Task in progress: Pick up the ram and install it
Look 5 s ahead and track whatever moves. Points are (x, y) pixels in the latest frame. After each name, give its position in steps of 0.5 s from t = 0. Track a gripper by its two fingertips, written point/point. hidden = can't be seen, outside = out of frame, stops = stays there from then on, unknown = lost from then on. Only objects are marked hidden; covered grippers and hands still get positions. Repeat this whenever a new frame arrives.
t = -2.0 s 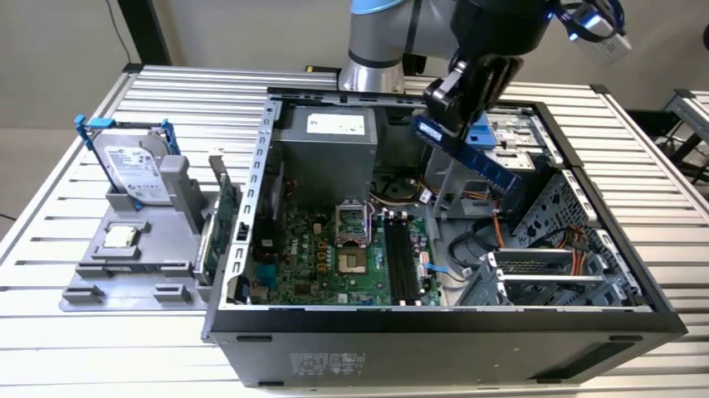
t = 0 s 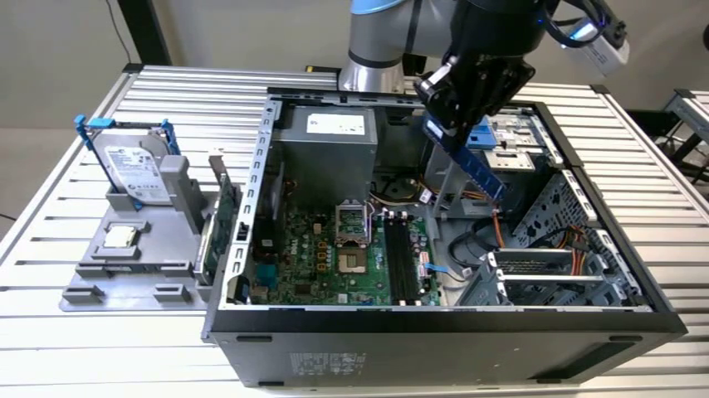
RAM stick: (463, 157) (462, 158) (462, 159) (460, 160) (459, 161) (458, 163) (458, 163) (457, 165) (456, 166) (455, 170) (453, 177)
gripper: (451, 147)/(451, 147) (451, 147)/(451, 147) (451, 148)/(451, 148) (451, 148)/(451, 148) (451, 148)/(451, 148) (451, 148)/(451, 148) (451, 149)/(451, 149) (450, 151)/(450, 151) (450, 152)/(450, 152) (449, 155)/(449, 155) (447, 161)/(447, 161)

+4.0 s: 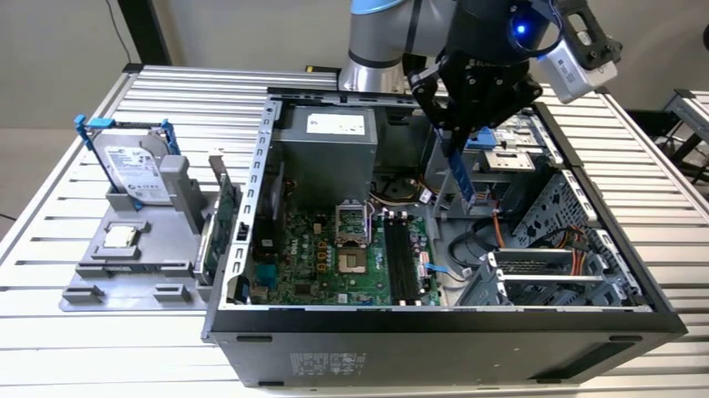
RAM stick: (456, 166) (455, 170) (453, 177) (451, 182) (449, 186) (448, 190) (446, 193) (444, 197) (443, 200) (442, 203) (440, 207)
gripper: (450, 152)/(450, 152) (449, 155)/(449, 155) (447, 161)/(447, 161) (445, 166)/(445, 166) (444, 171)/(444, 171) (442, 174)/(442, 174) (440, 177)/(440, 177) (439, 181)/(439, 181) (438, 184)/(438, 184) (436, 187)/(436, 187) (435, 190)/(435, 190)

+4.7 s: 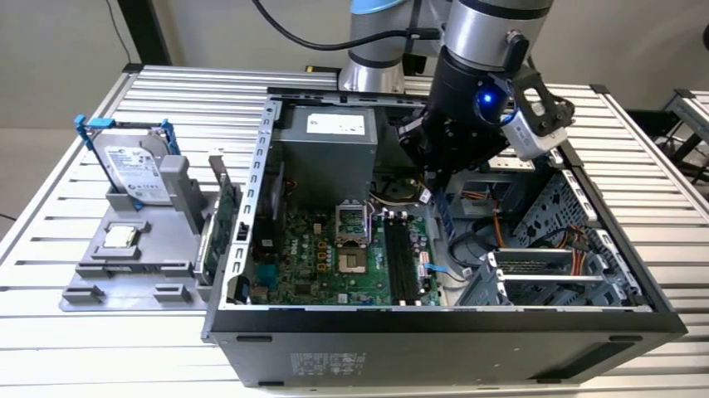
RAM stick: (441, 205) (439, 209) (437, 213) (436, 217) (434, 222) (431, 228) (427, 233) (425, 239) (423, 244) (421, 250) (420, 254)
gripper: (436, 188)/(436, 188) (435, 191)/(435, 191) (433, 195)/(433, 195) (431, 198)/(431, 198) (430, 202)/(430, 202) (428, 206)/(428, 206) (424, 211)/(424, 211) (421, 215)/(421, 215) (419, 221)/(419, 221) (419, 228)/(419, 228) (418, 234)/(418, 234)

